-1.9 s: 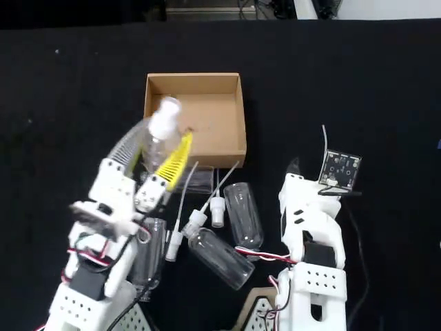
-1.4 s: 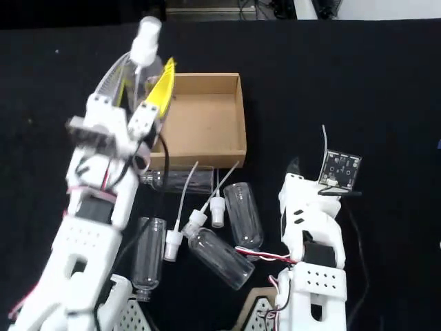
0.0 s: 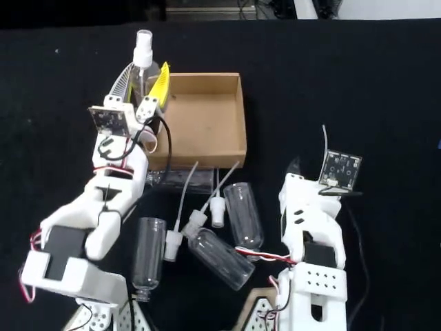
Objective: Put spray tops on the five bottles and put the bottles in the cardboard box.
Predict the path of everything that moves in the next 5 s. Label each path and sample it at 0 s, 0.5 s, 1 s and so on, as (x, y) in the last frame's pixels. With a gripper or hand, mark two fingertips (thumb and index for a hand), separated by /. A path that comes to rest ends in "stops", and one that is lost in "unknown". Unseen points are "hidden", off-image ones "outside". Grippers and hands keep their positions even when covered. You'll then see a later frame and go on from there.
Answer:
clear bottle with white spray top: (145, 73) (151, 72) (156, 72) (158, 77) (159, 77) (160, 78) stops
left gripper: (133, 62)/(167, 62) (140, 61)/(171, 61) (146, 59)/(175, 59) (147, 65)/(176, 65) (148, 65)/(178, 65) (149, 65)/(183, 67) (149, 65)/(187, 68) (150, 60)/(190, 63) (148, 47)/(189, 50) (141, 31)/(186, 34) (134, 30)/(180, 32)
human hand: outside outside (139, 294)/(158, 303) (144, 291)/(163, 298) (146, 293)/(165, 299) (148, 293)/(166, 299) (148, 292)/(167, 298) (142, 290)/(161, 296) (135, 288)/(154, 294) outside outside

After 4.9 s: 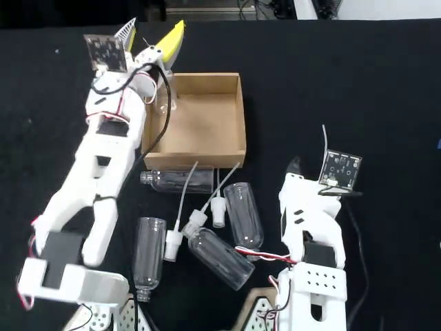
clear bottle without top: (148, 257) (148, 257) (148, 257) (148, 257) (148, 257) (146, 258) (136, 264) (135, 261) (135, 261) (135, 261) (131, 257)
left gripper: (136, 18)/(183, 21) (125, 76)/(167, 78) (114, 134)/(151, 136) (114, 198)/(148, 200) (127, 237)/(160, 240) (131, 244)/(162, 246) (120, 249)/(152, 247) (119, 244)/(152, 241) (117, 229)/(151, 225) (117, 249)/(153, 246) (113, 246)/(147, 241)

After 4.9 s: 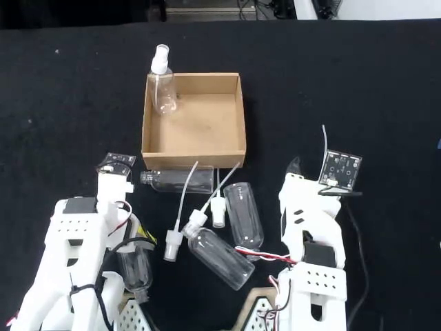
clear bottle without top: (135, 261) (115, 240) (94, 220) (76, 211) (73, 210) (69, 235) (68, 241) (68, 242) (68, 243) (67, 243) (56, 241)
left gripper: (118, 250)/(153, 247) (93, 230)/(122, 218) (68, 211)/(91, 190) (42, 199)/(60, 172) (41, 190)/(74, 169) (39, 235)/(58, 204) (47, 241)/(62, 226) (59, 234)/(73, 244) (71, 226)/(85, 261) (73, 225)/(88, 263) (59, 223)/(80, 252)

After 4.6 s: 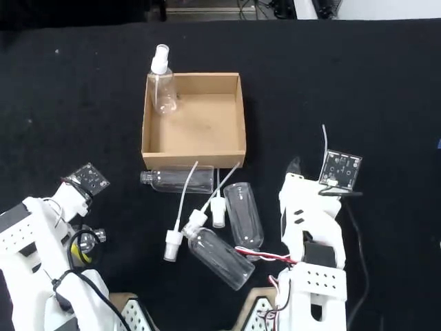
clear bottle without top: (67, 243) (54, 240) (13, 240) (10, 242) (9, 244) (8, 249) (7, 251) (6, 252) hidden (8, 247) (9, 247)
left gripper: (73, 225)/(89, 262) (55, 222)/(77, 250) (19, 219)/(47, 241) (13, 218)/(48, 241) (14, 222)/(50, 243) (13, 227)/(47, 250) (13, 224)/(41, 241) (17, 206)/(51, 220) (3, 224)/(34, 238) (2, 232)/(30, 248) (3, 233)/(31, 251)

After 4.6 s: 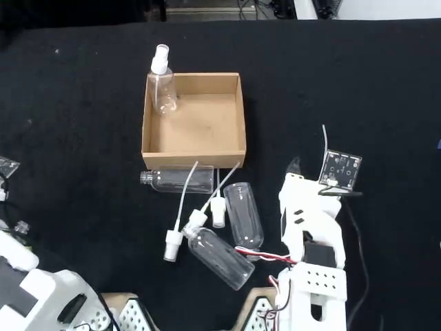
clear bottle without top: (8, 247) (9, 248) (9, 248) (10, 249) (30, 237) (61, 197) (75, 177) (73, 174) (62, 162) (50, 152) (40, 145)
left gripper: (1, 233)/(29, 250) (3, 233)/(32, 251) (4, 233)/(35, 253) (6, 233)/(37, 254) (30, 215)/(60, 232) (52, 177)/(80, 176) (56, 162)/(84, 149) (50, 157)/(80, 145) (34, 148)/(67, 133) (20, 140)/(55, 122) (9, 134)/(47, 115)

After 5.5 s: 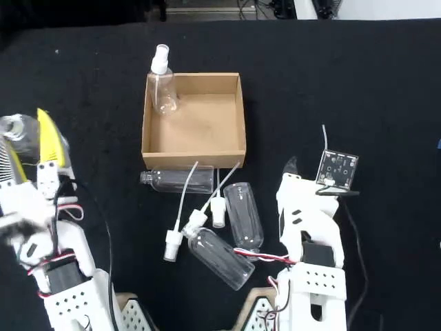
clear bottle without top: (32, 141) (59, 163) (50, 153) (41, 143) stops
white spray top with tube: (323, 172) (323, 172) (323, 172) (323, 172) (323, 172) (323, 172) (323, 172) (323, 172) (330, 176) (365, 197) hidden
left gripper: (0, 134)/(39, 108) (33, 156)/(66, 138) (22, 144)/(57, 126) (8, 132)/(47, 113) stops
right gripper: (293, 158)/(296, 157) (293, 158)/(296, 157) (293, 158)/(296, 157) (293, 158)/(296, 157) (296, 159)/(299, 159) (311, 166)/(315, 165) (326, 192)/(331, 192) (324, 205)/(330, 206) (328, 208)/(335, 210) (346, 218)/(354, 223) (356, 216)/(364, 218)

